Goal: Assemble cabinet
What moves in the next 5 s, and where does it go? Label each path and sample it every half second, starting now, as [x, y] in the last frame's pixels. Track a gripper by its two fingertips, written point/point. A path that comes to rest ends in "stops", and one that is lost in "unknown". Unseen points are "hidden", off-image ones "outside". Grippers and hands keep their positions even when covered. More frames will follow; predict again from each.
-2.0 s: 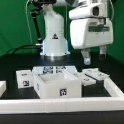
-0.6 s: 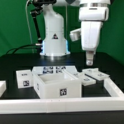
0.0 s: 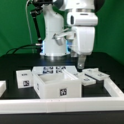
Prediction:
white open cabinet body: [57, 85] [57, 85] [57, 85] [57, 85] [57, 85] [57, 85] [57, 85] [57, 85] [58, 85] [64, 87] [78, 89]
gripper: [81, 68]/[75, 63] [75, 69]/[68, 64] [65, 72]/[54, 66] [63, 73]/[52, 66] [62, 75]/[52, 68] [62, 80]/[53, 72] [60, 81]/[54, 75] [57, 78]/[56, 77] [57, 78]/[57, 77] [69, 80]/[69, 80] [84, 82]/[84, 82]

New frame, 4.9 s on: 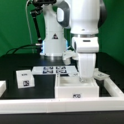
white open cabinet body: [77, 89] [83, 88] [89, 88] [93, 88] stops
gripper: [82, 82]/[82, 81] [92, 82]/[92, 82] [97, 81]/[96, 81] [97, 82]/[96, 79] [97, 80]/[92, 72] [98, 69]/[92, 62] [98, 69]/[90, 62] [99, 69]/[87, 62] [99, 69]/[87, 62] [101, 69]/[87, 63] [101, 70]/[87, 64]

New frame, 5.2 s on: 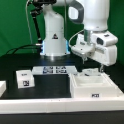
white cabinet door panel: [96, 74] [96, 74] [95, 74] [93, 71] [91, 68] [88, 66] [86, 67] [85, 67] [87, 67] [89, 67] [91, 67]
gripper: [101, 72]/[87, 65] [100, 74]/[87, 67] [96, 72]/[91, 70] [94, 71]/[93, 71] [91, 66]/[90, 65] [89, 63]/[88, 63] [85, 65]/[84, 65] [85, 65]/[84, 65] [86, 65]/[86, 64] [89, 65]/[89, 64] [91, 64]/[90, 64]

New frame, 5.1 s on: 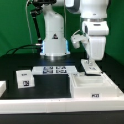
white cabinet door panel: [91, 67] [91, 68] [91, 68] [93, 70] [96, 76] [97, 77] [98, 78] [100, 81] stops
gripper: [91, 64]/[90, 64] [91, 65]/[90, 64] [91, 66]/[91, 65] [93, 67]/[92, 67] [95, 73]/[95, 72] [96, 73]/[95, 73] [98, 76]/[97, 75] [100, 79]/[99, 78] [102, 78]/[99, 75] [100, 67]/[94, 62] [94, 63]/[87, 58]

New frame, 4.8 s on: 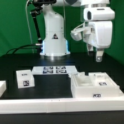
white cabinet door panel: [82, 78] [82, 78] [82, 78] [82, 78] [82, 78] [82, 78] [82, 78] [82, 78] [82, 78] [80, 75] [77, 69]
gripper: [98, 61]/[91, 56] [94, 64]/[87, 59] [92, 65]/[80, 61] [92, 65]/[79, 61] [91, 68]/[76, 63] [90, 73]/[76, 67] [89, 77]/[76, 70] [85, 76]/[78, 73] [82, 75]/[81, 75] [81, 73]/[80, 72] [78, 67]/[77, 67]

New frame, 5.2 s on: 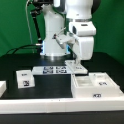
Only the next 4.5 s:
white cabinet door panel: [76, 67] [75, 68] [74, 68] [76, 69] [77, 69] [77, 70] [77, 71] [77, 71] [77, 70] [77, 69]
gripper: [77, 64]/[76, 63] [76, 64]/[76, 63] [75, 65]/[75, 65] [77, 65]/[77, 64] [79, 66]/[78, 65] [79, 67]/[79, 67] [78, 67]/[78, 67] [78, 67]/[78, 67] stops

